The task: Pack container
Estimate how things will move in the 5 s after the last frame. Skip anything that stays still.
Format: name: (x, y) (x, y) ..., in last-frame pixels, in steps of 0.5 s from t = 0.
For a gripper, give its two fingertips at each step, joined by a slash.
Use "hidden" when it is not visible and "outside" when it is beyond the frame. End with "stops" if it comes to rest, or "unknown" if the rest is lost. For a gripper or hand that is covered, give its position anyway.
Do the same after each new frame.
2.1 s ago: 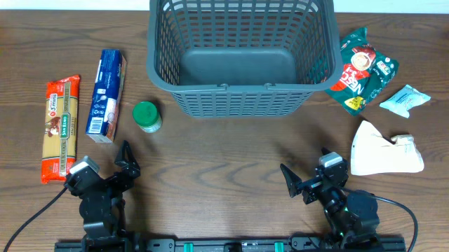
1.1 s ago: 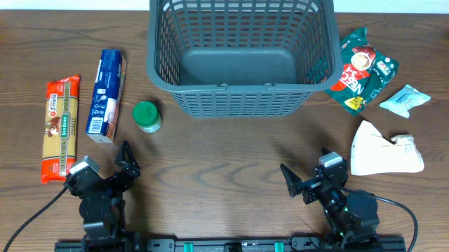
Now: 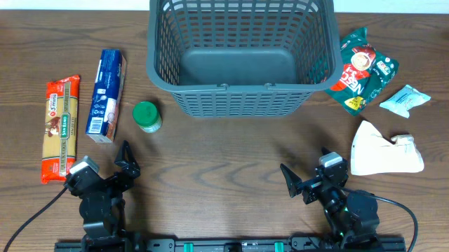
robot's right gripper: (286, 164)/(319, 151) (296, 158)/(331, 150) (338, 99)/(388, 96) (378, 49)/(445, 45) (433, 24)/outside (447, 24)/outside (405, 29)/(436, 54) (373, 39)/(400, 61) (372, 40)/(396, 63) (372, 46)/(390, 73) (359, 33)/(382, 57)

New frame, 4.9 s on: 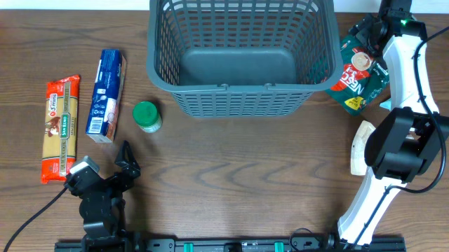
green Nescafe coffee bag: (358, 71) (358, 71) (358, 71) (358, 71) (357, 71) (355, 71) (355, 71) (363, 77) (366, 84) stops
robot's right gripper: (360, 33)/(383, 56) (358, 39)/(380, 63) (359, 52)/(383, 75) (360, 44)/(385, 66) (344, 57)/(368, 76) (341, 57)/(366, 74) (350, 66)/(350, 66) (363, 72)/(363, 72) (411, 32)/(412, 33) (379, 50)/(412, 70) (367, 77)/(397, 95)

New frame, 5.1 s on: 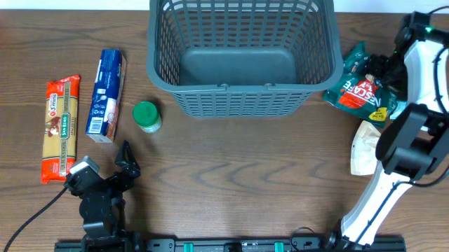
green Nescafe coffee bag: (366, 85) (361, 83) (357, 81) (354, 80) (356, 80) (373, 66) (375, 38) (332, 35) (293, 39) (272, 46) (269, 60)
robot's right gripper: (365, 80)/(394, 97) (355, 83)/(383, 99) (348, 80)/(374, 96) (353, 87)/(361, 91) (358, 88)/(359, 88) (385, 67)/(386, 68) (414, 26)/(414, 27) (319, 14)/(320, 14) (289, 29)/(289, 29) (288, 48)/(288, 48) (277, 54)/(294, 53)

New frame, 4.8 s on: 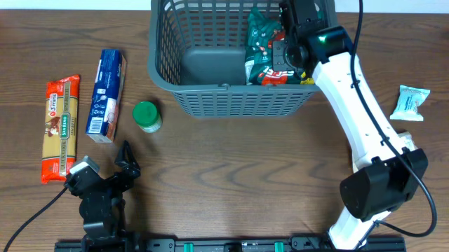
green Nescafe coffee bag: (274, 53) (262, 71) stops
cream pouch: (386, 153) (386, 153) (386, 153) (386, 153) (386, 153) (386, 153) (386, 153) (386, 154) (385, 154) (385, 155) (409, 116)
robot's right gripper: (287, 56)/(287, 56) (266, 45)/(303, 42) (355, 10)/(393, 34) (433, 57)/(444, 99) (419, 87)/(425, 124) (387, 123)/(395, 154) (392, 136)/(398, 166) (392, 133)/(401, 163) (382, 139)/(390, 169) (386, 155)/(386, 155) (420, 110)/(420, 111)

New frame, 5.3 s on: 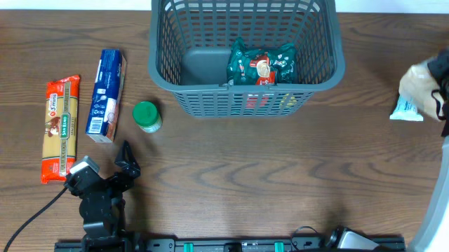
cream pouch: (427, 87) (354, 42) (307, 42) (287, 45) (282, 54) stops
robot's right gripper: outside (350, 11)/(351, 11) (304, 21)/(305, 21) (288, 40)/(289, 40) (271, 38)/(307, 42) (336, 5)/(380, 18) (444, 53)/outside (407, 84)/(444, 102) (399, 103)/(432, 120) (400, 102)/(432, 119) (374, 97)/(405, 110)

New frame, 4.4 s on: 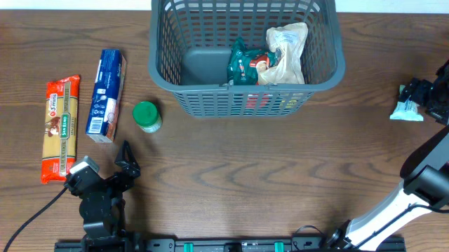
small light blue packet: (409, 103) (408, 101) (407, 99) (406, 98) (406, 98) (406, 98) (406, 98) (406, 98) (406, 97) (404, 94) hidden
robot's right gripper: (404, 101)/(436, 118) (378, 100)/(409, 114) (370, 92)/(401, 104) (359, 89)/(390, 98) (358, 62)/(389, 74) (370, 52)/(390, 77) (376, 54)/(394, 80) (398, 61)/(415, 89) (407, 84)/(421, 112) (379, 83)/(395, 107) (374, 82)/(390, 106)

